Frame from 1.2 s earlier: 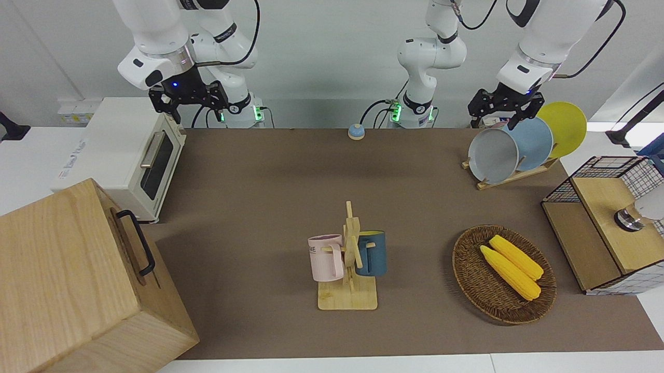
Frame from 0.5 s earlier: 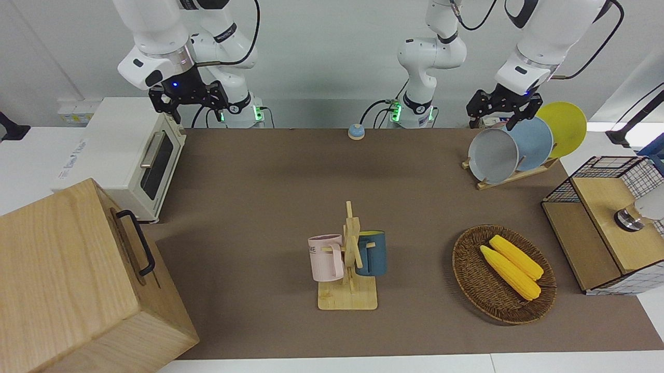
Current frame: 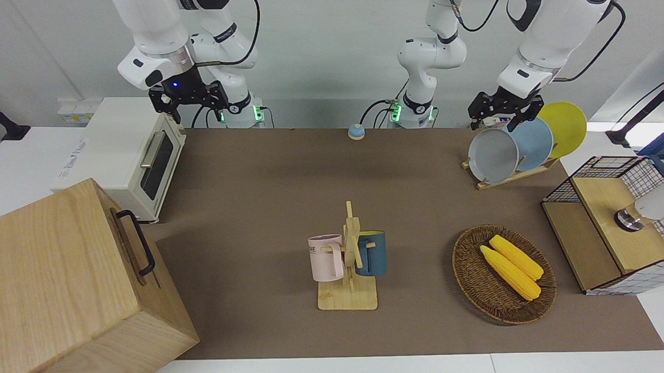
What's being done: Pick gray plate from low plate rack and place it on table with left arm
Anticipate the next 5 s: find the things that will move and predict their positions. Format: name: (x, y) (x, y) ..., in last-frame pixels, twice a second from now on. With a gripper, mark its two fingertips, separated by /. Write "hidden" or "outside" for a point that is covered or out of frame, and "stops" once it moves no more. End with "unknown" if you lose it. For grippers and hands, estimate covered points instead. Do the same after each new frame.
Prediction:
gray plate: (493, 155) (493, 155) (493, 155) (493, 155) (493, 155) (493, 155) (493, 155) (493, 155) (493, 155) (501, 142) (505, 132)
robot's left gripper: (479, 128)/(512, 129) (497, 127)/(529, 124) (489, 122)/(520, 119) (487, 123)/(517, 121) (501, 131)/(530, 126) (504, 141)/(531, 135) (496, 147)/(522, 141) (502, 148)/(513, 145) (507, 146)/(511, 145) (514, 136)/(518, 134) (523, 119)/(527, 118)

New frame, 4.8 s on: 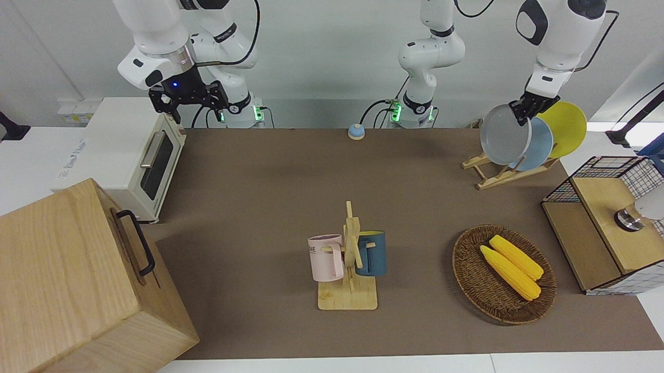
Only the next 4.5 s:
gray plate: (505, 135) (504, 130) (478, 137) (461, 150) (444, 163) (436, 169) (428, 174) (426, 178) stops
robot's left gripper: (521, 124)/(525, 122) (520, 120)/(524, 119) (496, 129)/(500, 129) (473, 139)/(477, 140) (463, 157)/(466, 158) (450, 170)/(453, 171) (445, 172)/(450, 173) (442, 169)/(455, 175) (443, 169)/(459, 175) (462, 161)/(485, 166)

